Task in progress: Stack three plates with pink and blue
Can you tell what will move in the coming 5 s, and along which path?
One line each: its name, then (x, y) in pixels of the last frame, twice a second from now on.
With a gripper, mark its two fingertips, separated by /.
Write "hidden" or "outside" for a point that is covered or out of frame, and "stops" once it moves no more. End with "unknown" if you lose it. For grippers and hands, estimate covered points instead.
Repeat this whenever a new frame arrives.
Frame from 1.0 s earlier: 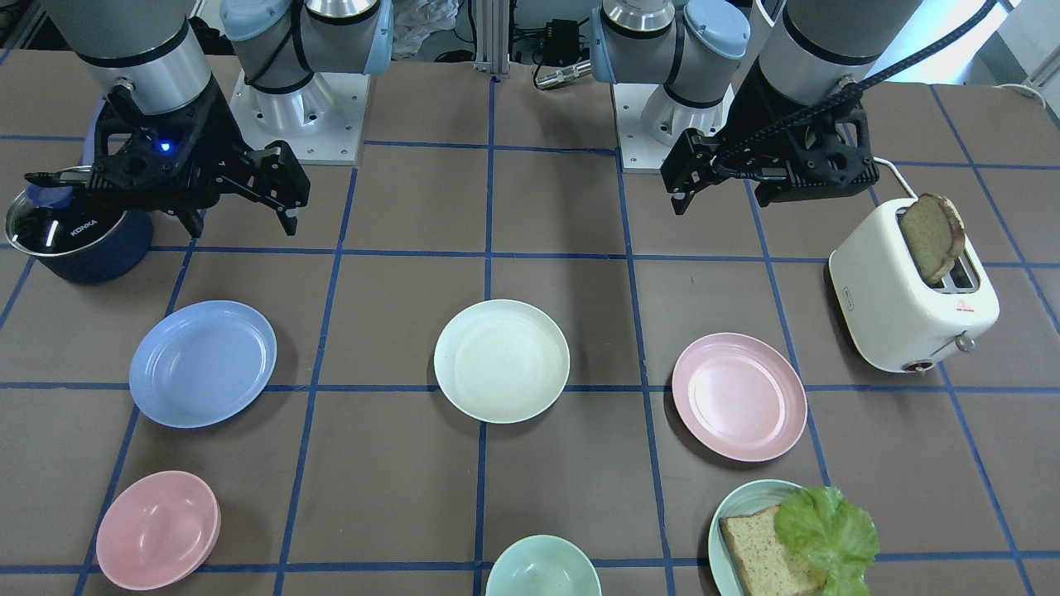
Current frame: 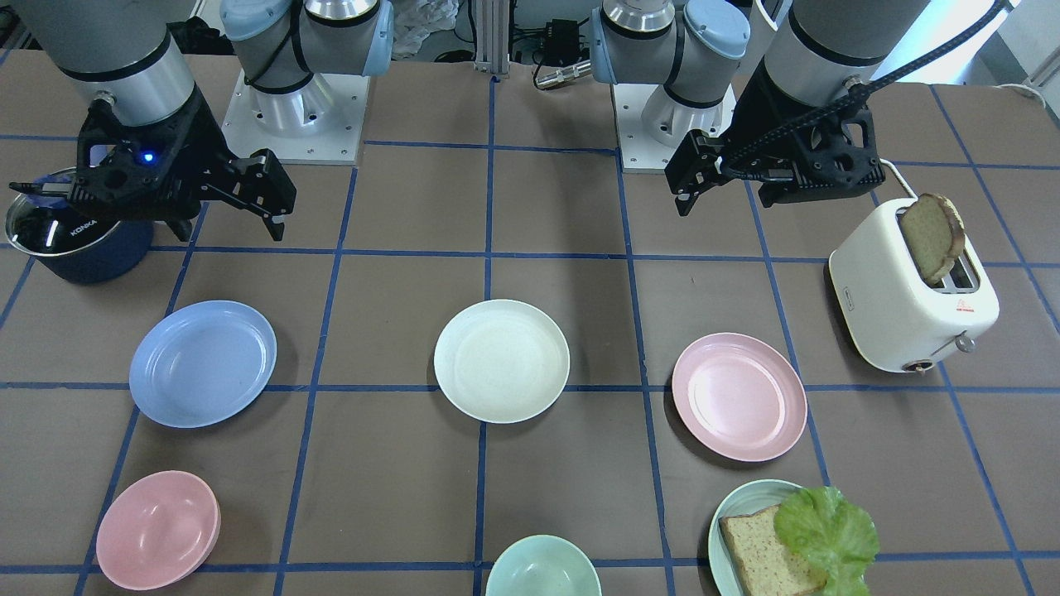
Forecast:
pink plate: (739, 396) (739, 396) (739, 396) (739, 396) (737, 396) (723, 396) (709, 396) (644, 380) (546, 353) (509, 350) (503, 356)
blue plate: (202, 363) (202, 363) (202, 363) (202, 363) (201, 363) (196, 364) (191, 365) (186, 366) (181, 366) (184, 365) (200, 361)
robot's left gripper: (759, 202)/(683, 210) (756, 215)/(682, 223) (732, 300)/(665, 308) (710, 364)/(650, 370) (695, 378)/(643, 383) (669, 386)/(659, 387) (659, 387)/(655, 387) (589, 380)/(586, 380) (475, 363)/(472, 364) (439, 348)/(436, 349) (469, 353)/(432, 362)
robot's right gripper: (277, 235)/(193, 236) (187, 273)/(112, 272) (154, 331)/(92, 329) (152, 350)/(102, 351) (147, 357)/(130, 358) (138, 361)/(136, 361) (122, 363)/(119, 363) (113, 362)/(110, 362) (108, 362)/(106, 362) (107, 362)/(105, 362) (119, 358)/(117, 358)

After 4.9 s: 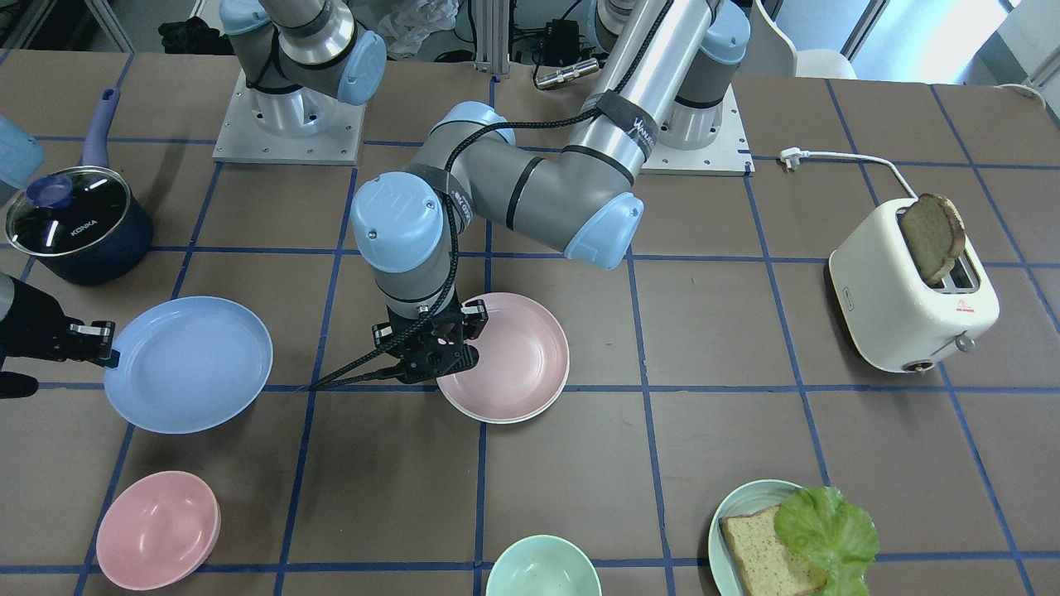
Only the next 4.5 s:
blue plate: (189, 364) (230, 351) (303, 339) (443, 328) (492, 332) (496, 344) (499, 354) stops
robot's left gripper: (454, 351)/(429, 357) (557, 344)/(488, 354) (687, 266)/(610, 269) (714, 218)/(634, 218) (728, 214)/(648, 217) stops
robot's right gripper: (114, 361)/(111, 361) (159, 342)/(157, 342) (300, 318)/(298, 318) (409, 312)/(407, 312) (431, 326)/(429, 326) (440, 341)/(423, 341) (414, 363)/(373, 361) (297, 344)/(245, 343) (259, 230)/(195, 231) (255, 229)/(159, 230)

